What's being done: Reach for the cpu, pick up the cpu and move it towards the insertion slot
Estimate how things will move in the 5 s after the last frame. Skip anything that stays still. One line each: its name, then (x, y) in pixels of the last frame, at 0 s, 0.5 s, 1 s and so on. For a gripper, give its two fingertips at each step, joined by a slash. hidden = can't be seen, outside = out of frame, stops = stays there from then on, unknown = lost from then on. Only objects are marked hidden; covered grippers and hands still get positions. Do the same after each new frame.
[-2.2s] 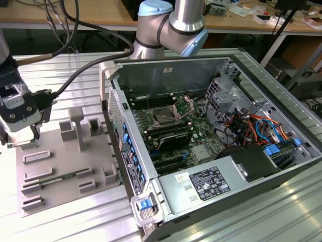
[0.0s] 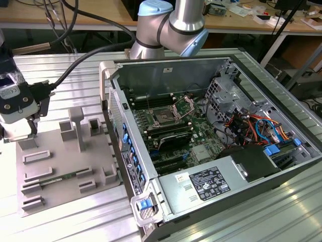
silver cpu: (18, 130) (17, 129) (16, 128) (16, 127) (15, 126) (14, 125) (13, 124) (13, 123) (12, 122) stops
gripper: (33, 128)/(4, 133) (32, 127)/(4, 132) (32, 126)/(3, 131) (31, 125)/(2, 130) (31, 124)/(2, 129) (30, 123)/(1, 128) (30, 122)/(0, 127) (29, 121)/outside (29, 120)/outside stops

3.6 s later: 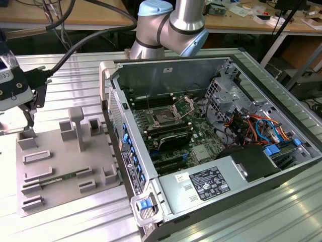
silver cpu: (13, 123) (12, 121) (11, 120) (11, 119) (10, 118) (10, 117) (9, 117) (9, 116) (9, 115) stops
gripper: (29, 120)/outside (29, 119)/outside (28, 118)/outside (28, 118)/outside (28, 117)/outside (27, 116)/outside (27, 115)/outside (27, 115)/outside (26, 114)/outside stops

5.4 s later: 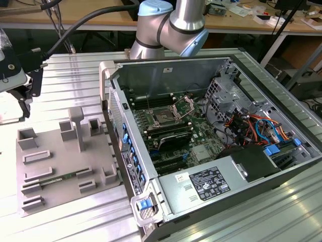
silver cpu: (7, 112) (7, 111) (6, 110) (5, 108) (4, 107) (4, 106) (4, 105) (3, 103) (2, 102) (2, 101) (1, 99)
gripper: (25, 111)/outside (25, 110)/outside (24, 109)/outside (24, 108)/outside (23, 106)/outside (23, 105)/outside (22, 104)/outside (21, 103)/outside (21, 101)/outside (20, 100)/outside (20, 99)/outside

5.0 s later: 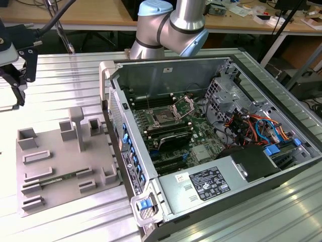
silver cpu: (1, 99) (1, 98) (1, 97) (1, 96) (1, 94) (1, 93) (1, 92) (1, 92) (2, 92) (4, 92) (8, 92)
gripper: (20, 99)/outside (19, 98)/outside (19, 97)/outside (18, 96)/outside (18, 94)/outside (17, 93)/outside (17, 92)/outside (17, 92)/outside (20, 92)/outside (23, 92)/outside (27, 91)/outside

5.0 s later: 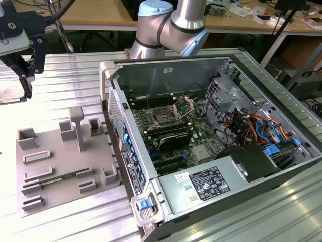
silver cpu: (8, 92) (13, 92) (17, 92) (21, 92) (25, 91) (29, 91) (34, 90) (40, 89) (46, 89) (50, 88) (54, 88)
gripper: (27, 91)/outside (31, 91)/outside (35, 91)/(2, 95) (39, 90)/(6, 94) (43, 90)/(10, 94) (46, 90)/(14, 94) (51, 89)/(19, 93) (57, 88)/(26, 92) (62, 88)/(31, 92) (66, 88)/(36, 91) (70, 87)/(40, 91)

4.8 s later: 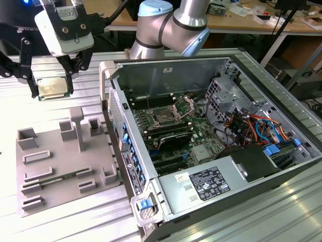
silver cpu: (53, 88) (56, 88) (59, 88) (64, 87) (69, 87) (72, 86) (88, 85) (105, 83) (109, 82) (113, 82) (117, 82)
gripper: (69, 87)/(39, 91) (71, 87)/(42, 91) (75, 87)/(45, 90) (78, 87)/(49, 90) (83, 86)/(54, 90) (87, 86)/(58, 89) (91, 85)/(64, 89) (116, 83)/(90, 86) (119, 83)/(94, 86) (125, 82)/(100, 85) (128, 82)/(104, 85)

